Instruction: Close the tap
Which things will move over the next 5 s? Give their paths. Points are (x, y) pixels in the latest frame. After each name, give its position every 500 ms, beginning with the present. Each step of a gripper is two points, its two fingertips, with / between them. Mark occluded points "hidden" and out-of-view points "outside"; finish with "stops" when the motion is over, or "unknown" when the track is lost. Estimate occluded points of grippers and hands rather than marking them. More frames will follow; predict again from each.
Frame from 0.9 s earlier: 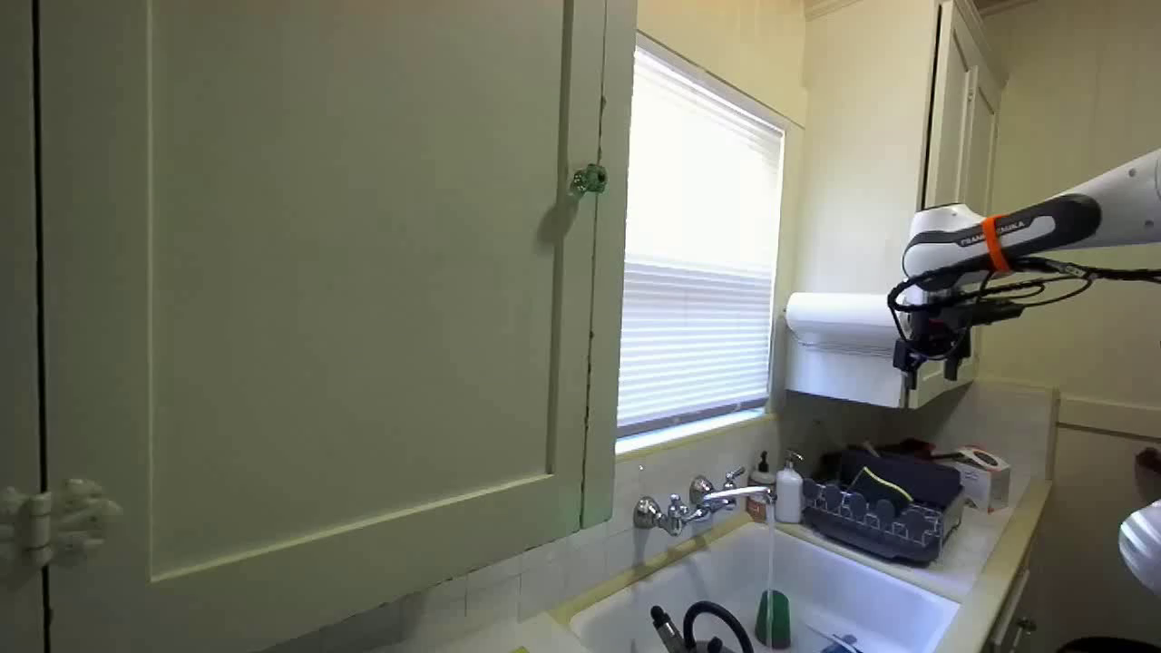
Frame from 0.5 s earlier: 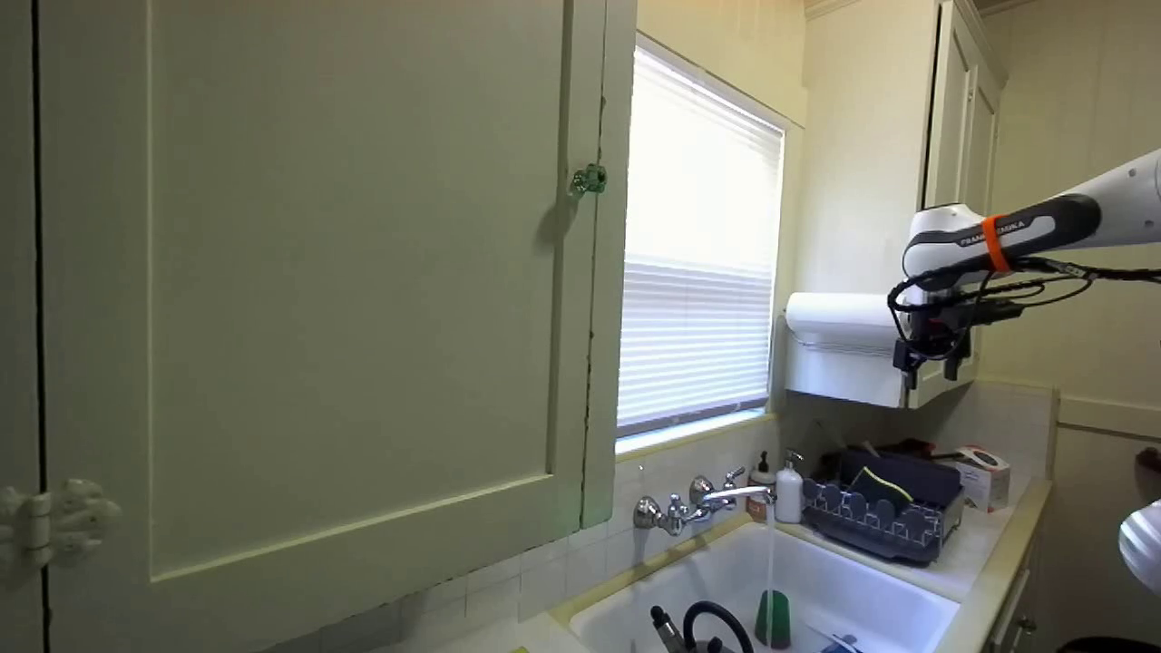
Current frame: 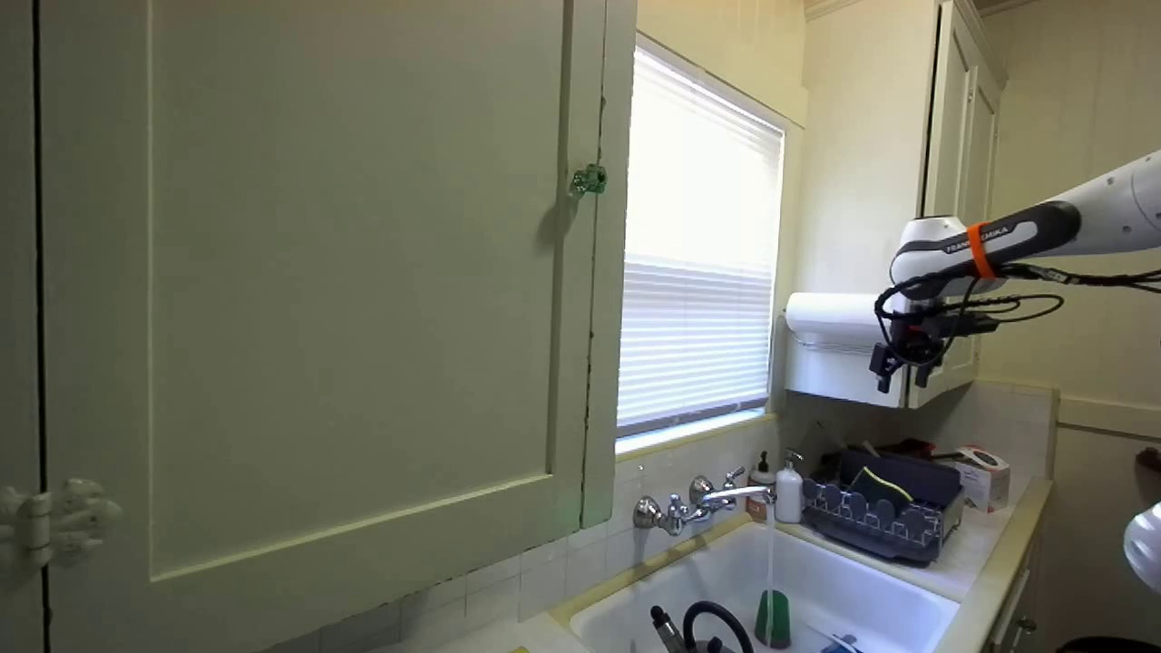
gripper: (922, 386)/(887, 392) (862, 420)/(834, 423) (804, 443)/(788, 449) (753, 470)/(749, 474) (746, 473)/(744, 475) (738, 487)/(738, 487) (704, 495)/(704, 495) (686, 501)/(686, 501) (683, 502)/(683, 502) (692, 498)/(692, 498) (697, 506)/(697, 507)

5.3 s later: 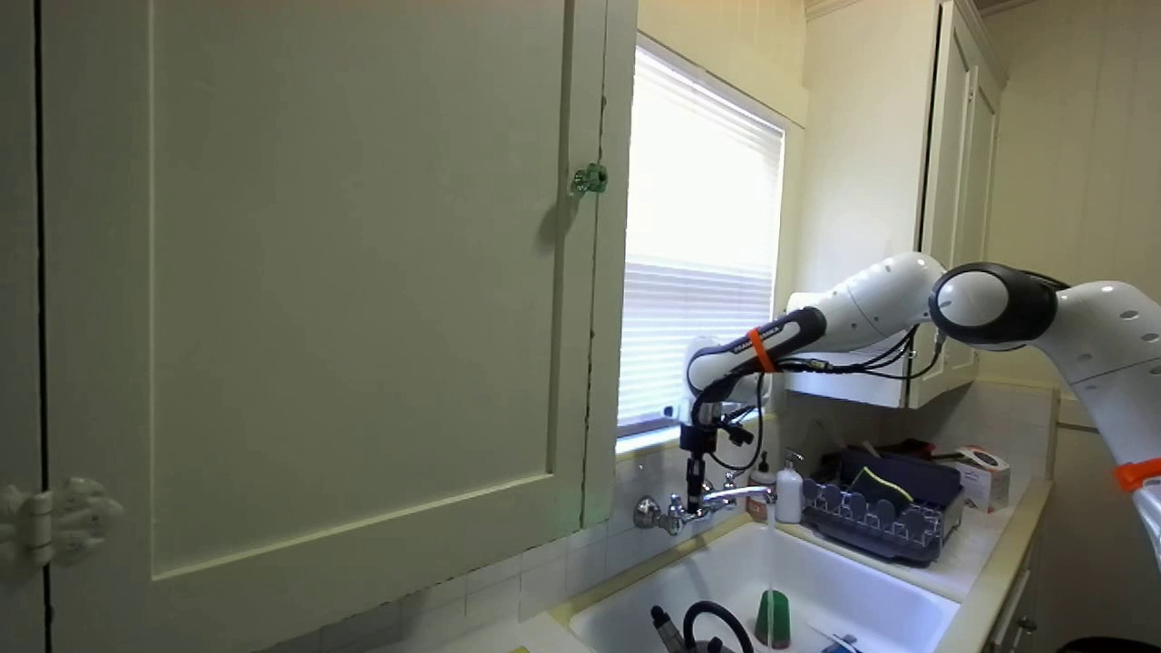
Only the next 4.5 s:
gripper: (694, 513)/(694, 513) (686, 512)/(686, 512) (676, 511)/(676, 511) (675, 511)/(675, 511) (675, 511)/(675, 511) (672, 510)/(672, 510) (670, 510)/(670, 510) (669, 510)/(669, 510) (660, 482)/(660, 482) (754, 435)/(749, 432)

